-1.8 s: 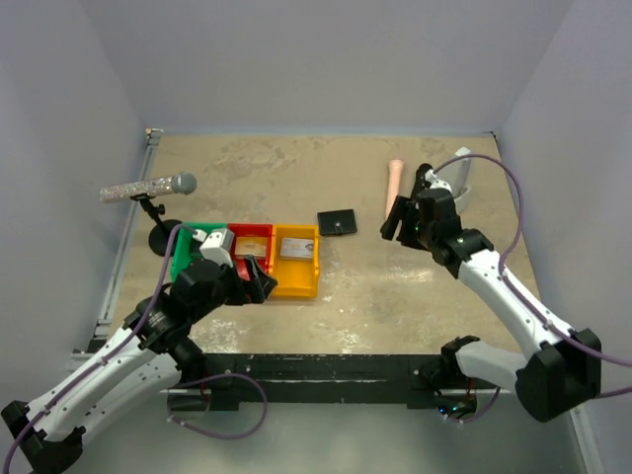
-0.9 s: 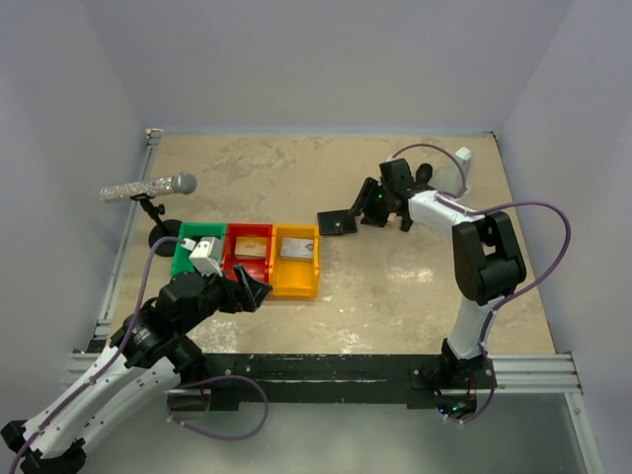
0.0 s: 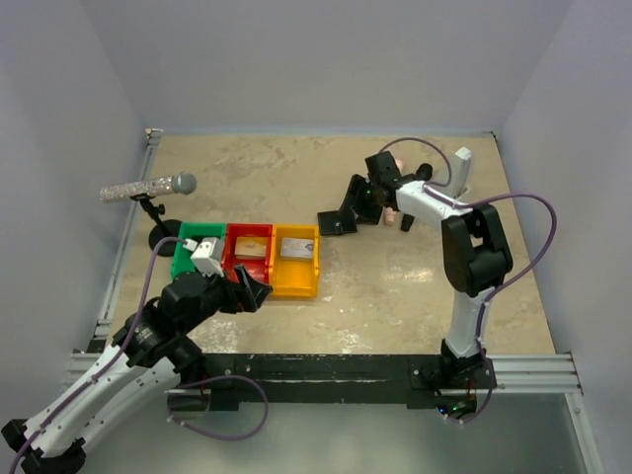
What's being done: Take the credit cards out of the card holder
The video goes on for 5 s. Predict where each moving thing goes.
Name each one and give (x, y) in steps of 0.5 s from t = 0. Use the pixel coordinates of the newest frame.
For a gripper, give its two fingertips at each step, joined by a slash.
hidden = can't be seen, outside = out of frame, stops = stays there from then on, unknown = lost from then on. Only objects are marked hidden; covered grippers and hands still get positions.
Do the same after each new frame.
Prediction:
robot's left gripper: (244, 286)/(271, 287) (243, 286)/(269, 287) (242, 287)/(268, 288) (242, 288)/(269, 289) (242, 288)/(269, 289) (242, 289)/(269, 289) (255, 281)/(283, 281) (258, 272)/(285, 273) (253, 279)/(280, 279) stops
robot's right gripper: (340, 214)/(356, 222) (341, 220)/(357, 229) (341, 220)/(358, 231) (339, 186)/(358, 193) (341, 205)/(352, 205) (345, 221)/(360, 221) (336, 187)/(368, 188) (319, 189)/(348, 195) (312, 188)/(335, 205) (318, 193)/(340, 213) (318, 196)/(341, 214)

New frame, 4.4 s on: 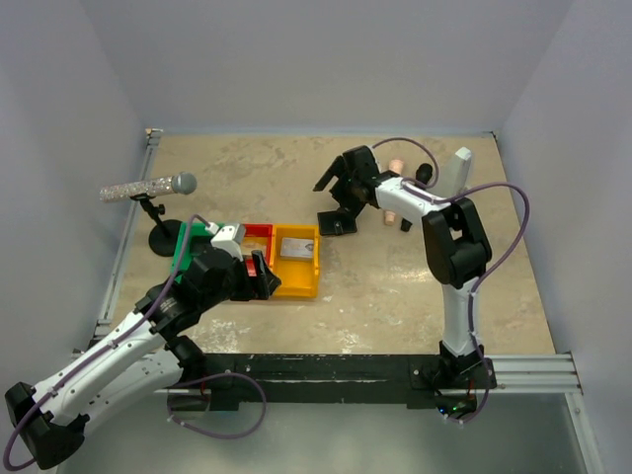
black card holder: (337, 222) (337, 222) (337, 222) (337, 222) (337, 222) (337, 222) (337, 222) (337, 222) (337, 224) (342, 245) (346, 273)
robot's left gripper: (252, 281)/(279, 281) (252, 283)/(278, 283) (252, 284)/(278, 284) (258, 285)/(284, 285) (263, 277)/(289, 277) (299, 226)/(320, 227) (345, 203)/(354, 204) (333, 196)/(343, 197) (329, 210)/(339, 211) (333, 232)/(343, 232) (338, 264)/(347, 265)
robot's right gripper: (316, 190)/(338, 209) (318, 194)/(341, 213) (325, 211)/(349, 230) (320, 218)/(347, 228) (324, 217)/(352, 225) (357, 223)/(388, 230) (373, 252)/(405, 255) (378, 273)/(409, 274) (376, 283)/(405, 283) (376, 288)/(406, 289) (363, 302)/(389, 304)

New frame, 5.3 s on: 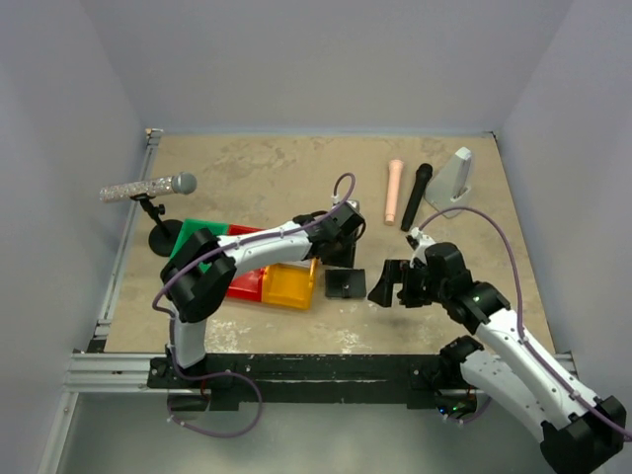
black card holder: (346, 283) (346, 283) (346, 283) (345, 283) (346, 284) (354, 294) (358, 297) (355, 297) (354, 297) (355, 298) (363, 304)
robot's left gripper: (342, 264)/(352, 265) (331, 267)/(343, 269) (341, 249)/(351, 252) (334, 258)/(342, 260) (337, 265)/(342, 266) (340, 284)/(345, 285) (332, 284)/(339, 285) (335, 288)/(342, 289) (338, 294)/(344, 295) (338, 294)/(344, 295) (340, 289)/(347, 290)
robot's right gripper: (369, 297)/(396, 295) (382, 293)/(413, 292) (358, 307)/(379, 311) (347, 298)/(360, 304) (350, 286)/(362, 294) (365, 288)/(379, 294) (368, 289)/(390, 295) (356, 294)/(372, 301) (360, 296)/(369, 300) (366, 298)/(368, 299) (375, 305)/(377, 305)

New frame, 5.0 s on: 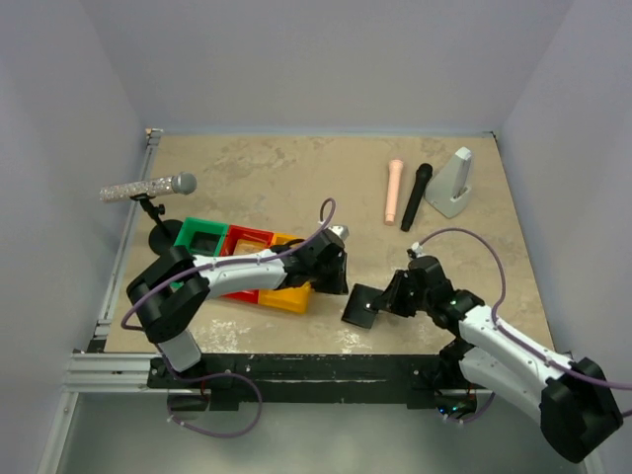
black card holder: (362, 305) (366, 291) (354, 302) (346, 298) (344, 296) (342, 294) (341, 293) (337, 288) (327, 271) (321, 259) (328, 263)
robot's left gripper: (340, 290)/(347, 291) (332, 259)/(341, 260) (314, 258)/(327, 268) (320, 270)/(328, 285) (330, 283)/(334, 295) (330, 286)/(333, 295) (331, 287)/(334, 294) (330, 291)/(331, 293) (318, 265)/(321, 267) (315, 255)/(319, 255) (322, 260)/(327, 260)
robot's right gripper: (375, 304)/(376, 305) (379, 287)/(380, 287) (369, 296)/(369, 296) (361, 290)/(362, 290) (359, 287)/(359, 287) (357, 286)/(357, 286) (356, 285)/(356, 285) (355, 288)/(361, 284) (361, 279)/(377, 269) (353, 260)/(379, 249) (333, 259)/(358, 248)

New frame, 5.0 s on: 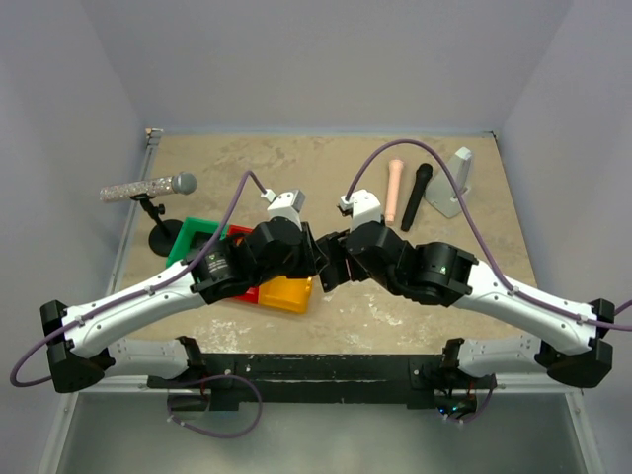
black card holder: (328, 263) (329, 263) (328, 264) (327, 265) (326, 265) (325, 265) (325, 264) (319, 267) (336, 273) (341, 280) (341, 292)
robot's left gripper: (322, 260)/(327, 260) (323, 262)/(327, 261) (322, 262)/(326, 262) (320, 264)/(325, 263) (320, 264)/(324, 263) (319, 264)/(323, 264) (318, 261)/(322, 260) (311, 265)/(314, 266) (327, 270)/(327, 272) (335, 278)/(334, 280) (334, 287)/(333, 289)
robot's right gripper: (333, 259)/(358, 248) (333, 257)/(355, 248) (332, 257)/(350, 249) (333, 257)/(341, 253) (335, 256)/(335, 256) (337, 257)/(337, 257) (353, 259)/(353, 259) (365, 262)/(376, 259) (348, 296)/(355, 285) (351, 297)/(356, 290) (364, 293)/(371, 283)

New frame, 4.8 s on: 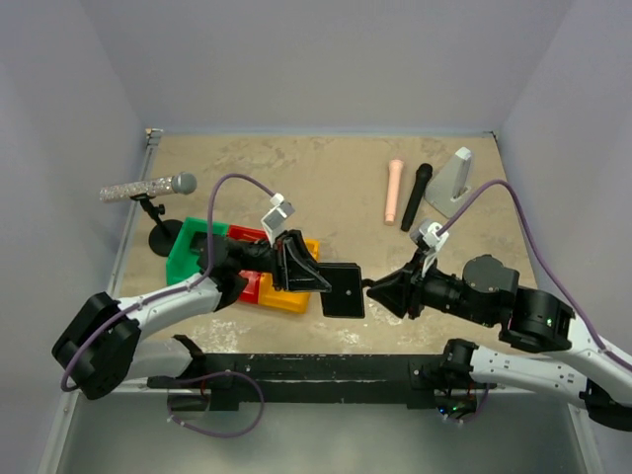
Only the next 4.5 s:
black card holder: (342, 290) (339, 294) (337, 297) (334, 303) (332, 308) (332, 311) (344, 301) (374, 282) (381, 272) (370, 274)
robot's left gripper: (333, 283)/(332, 285) (332, 288)/(331, 290) (329, 289)/(328, 292) (328, 294)/(326, 296) (325, 299)/(323, 301) (326, 300)/(324, 302) (335, 283)/(319, 302) (322, 244)/(328, 264) (290, 254)/(313, 255) (328, 276)/(352, 288)
robot's right gripper: (366, 290)/(371, 283) (360, 295)/(369, 283) (363, 290)/(372, 278) (349, 293)/(358, 280) (337, 305)/(343, 290) (333, 298)/(340, 286) (335, 298)/(335, 298) (374, 274)/(374, 274) (394, 262)/(394, 262) (381, 266)/(382, 266)

